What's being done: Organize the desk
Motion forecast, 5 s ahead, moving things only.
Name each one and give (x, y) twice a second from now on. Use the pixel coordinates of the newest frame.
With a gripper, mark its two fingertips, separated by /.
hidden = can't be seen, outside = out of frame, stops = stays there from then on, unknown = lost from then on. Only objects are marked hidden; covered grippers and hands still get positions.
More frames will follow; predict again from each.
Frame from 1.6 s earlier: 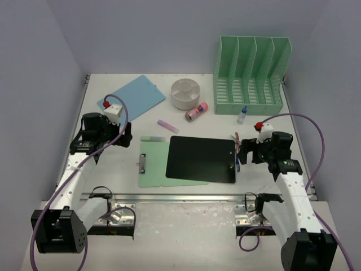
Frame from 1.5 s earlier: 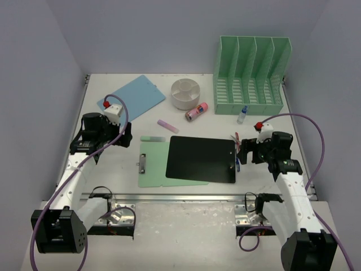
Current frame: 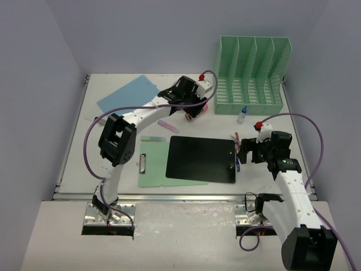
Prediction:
pink-capped tube: (196, 112) hidden hidden hidden hidden (182, 140) (184, 138) (182, 91) (174, 86) (181, 74) (183, 75)
robot's left gripper: (193, 105)/(199, 112) (192, 111)/(199, 118) (190, 115)/(197, 121) (179, 129)/(184, 135) (177, 126)/(185, 137) (185, 136)/(189, 142) (189, 134)/(192, 139) (179, 80)/(186, 84) (174, 72)/(180, 75) (180, 67)/(185, 70) (184, 65)/(190, 69)

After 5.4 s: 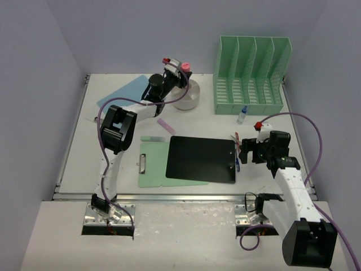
pink-capped tube: (185, 76) (187, 78) (186, 86) (186, 90) stops
blue pen: (237, 160) (237, 160) (237, 160) (237, 160) (237, 160) (237, 160) (237, 160) (237, 160) (238, 159) (232, 148) (217, 145)
black clipboard: (201, 159) (201, 159) (201, 159) (201, 159) (201, 159) (201, 159) (201, 159) (201, 159) (199, 160) (192, 159) (190, 158)
robot's left gripper: (186, 67)/(191, 71) (188, 70)/(193, 74) (186, 71)/(192, 75) (178, 56)/(190, 64) (151, 80)/(163, 91) (147, 98)/(159, 107) (146, 102)/(159, 110) (146, 102)/(159, 111) (146, 103)/(159, 111) (144, 103)/(158, 113) (165, 109)/(166, 128)
robot's right gripper: (239, 155)/(257, 153) (239, 155)/(257, 153) (239, 155)/(257, 153) (240, 155)/(258, 153) (246, 154)/(250, 154) (241, 159)/(244, 159) (239, 164)/(244, 163) (236, 166)/(241, 165) (238, 167)/(239, 166) (237, 157)/(237, 157) (219, 156)/(219, 156)

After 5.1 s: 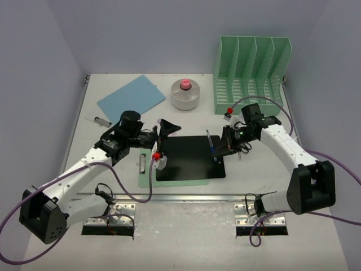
blue pen: (212, 146) (211, 150) hidden hidden hidden hidden hidden hidden (176, 71) (175, 75) (175, 86)
robot's left gripper: (181, 130)/(177, 144) (205, 160)/(199, 165) (218, 164)/(211, 168) (215, 166)/(211, 168) (214, 166)/(213, 166) (208, 164)/(208, 164) (179, 73)/(179, 73) (173, 49)/(173, 50) (175, 58)/(176, 58) (176, 64)/(176, 65) (172, 66)/(178, 70)
robot's right gripper: (214, 156)/(214, 156) (212, 158)/(212, 158) (211, 161)/(211, 161) (210, 160)/(210, 160) (207, 158)/(212, 163) (213, 129)/(224, 138) (232, 120)/(246, 125) (232, 125)/(246, 128) (231, 126)/(246, 129) (235, 128)/(249, 130) (241, 141)/(252, 141)

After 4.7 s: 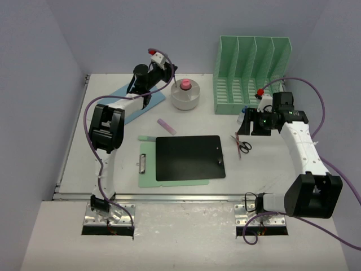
blue pen: (174, 77) (175, 91) stops
red pen: (238, 145) (238, 145) (238, 145) (238, 145) (238, 145) (238, 146) (234, 145) (224, 119) (196, 88) (179, 79) (175, 83)
black-handled scissors: (242, 145) (242, 145) (242, 145) (242, 145) (243, 145) (243, 145) (238, 144) (229, 139) stops
robot's left gripper: (175, 65)/(177, 66) (170, 65)/(178, 70) (154, 50)/(166, 60) (156, 65)/(167, 75) (157, 71)/(168, 80) (157, 72)/(168, 82) (155, 72)/(166, 83) (139, 74)/(155, 83) (126, 82)/(143, 87) (125, 88)/(142, 93) (124, 88)/(141, 93)
robot's right gripper: (238, 133)/(250, 134) (241, 143)/(249, 143) (236, 154)/(241, 153) (233, 136)/(237, 135) (235, 135)/(238, 134) (236, 135)/(238, 135) (233, 136)/(233, 136) (222, 102)/(222, 102) (192, 63)/(193, 63) (171, 66)/(171, 66) (171, 69)/(171, 69)

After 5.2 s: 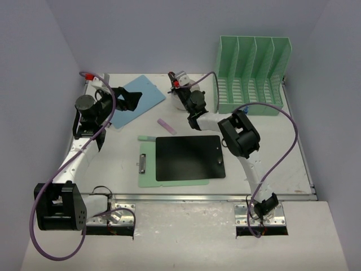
red pen: (175, 84) hidden (176, 92) stops
green highlighter: (149, 138) (149, 138) (149, 138) (149, 138) (149, 138) (150, 137) (150, 131) (151, 124) (154, 127) (161, 136) (162, 139)
robot's left gripper: (124, 88)/(140, 93) (123, 89)/(139, 94) (123, 90)/(139, 96) (135, 114)/(141, 127) (154, 126)/(153, 139) (156, 131)/(154, 139) (148, 131)/(148, 134) (151, 114)/(153, 114) (154, 126)/(156, 124) (161, 137)/(163, 136) (162, 138)/(164, 136)
robot's right gripper: (170, 73)/(170, 73) (167, 79)/(171, 76) (176, 77)/(181, 74) (200, 98)/(208, 92) (208, 117)/(216, 112) (210, 118)/(219, 112) (210, 114)/(218, 108) (199, 105)/(206, 93) (177, 151)/(174, 142) (165, 161)/(158, 154) (159, 151)/(156, 149)

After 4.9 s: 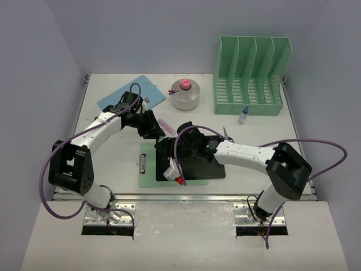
green highlighter: (161, 138) (164, 139) hidden (193, 66) (194, 69) (194, 76) (195, 83) (196, 86) stops
robot's left gripper: (162, 138)/(164, 136) (154, 137)/(169, 130) (129, 87)/(145, 83) (131, 92)/(146, 87) (132, 95)/(147, 90) (132, 95)/(147, 91) (142, 102)/(154, 110) (160, 106)/(165, 114) (162, 114)/(174, 113) (154, 124)/(168, 119) (155, 124)/(165, 119)
robot's right gripper: (160, 152)/(155, 148) (160, 149)/(159, 148) (180, 78)/(181, 75) (192, 57)/(193, 56) (193, 57)/(195, 57) (194, 67)/(196, 67) (192, 73)/(199, 72) (199, 61)/(209, 60) (219, 68)/(230, 66) (229, 71)/(240, 69) (229, 72)/(240, 71)

